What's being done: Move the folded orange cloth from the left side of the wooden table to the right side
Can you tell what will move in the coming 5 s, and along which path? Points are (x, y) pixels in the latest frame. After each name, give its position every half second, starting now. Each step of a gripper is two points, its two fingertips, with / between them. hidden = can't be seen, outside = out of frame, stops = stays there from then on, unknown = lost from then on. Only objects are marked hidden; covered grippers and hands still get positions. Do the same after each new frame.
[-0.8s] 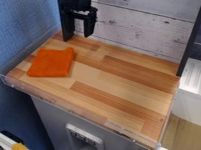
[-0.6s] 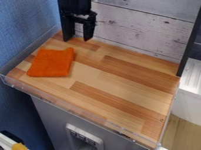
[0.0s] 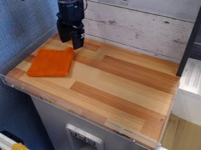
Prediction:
folded orange cloth: (52, 63) (52, 63) (52, 63) (52, 63) (52, 63) (54, 63) (73, 66) (105, 70) (128, 76) (139, 78) (144, 79)
black robot gripper: (78, 48)/(65, 41) (68, 49)/(58, 40) (62, 51)/(55, 42) (56, 52)/(52, 43) (54, 57)/(52, 50) (56, 61)/(54, 59) (76, 65)/(73, 64) (106, 68)/(102, 67) (127, 72)/(124, 71) (139, 73)/(133, 72) (144, 72)/(130, 68)

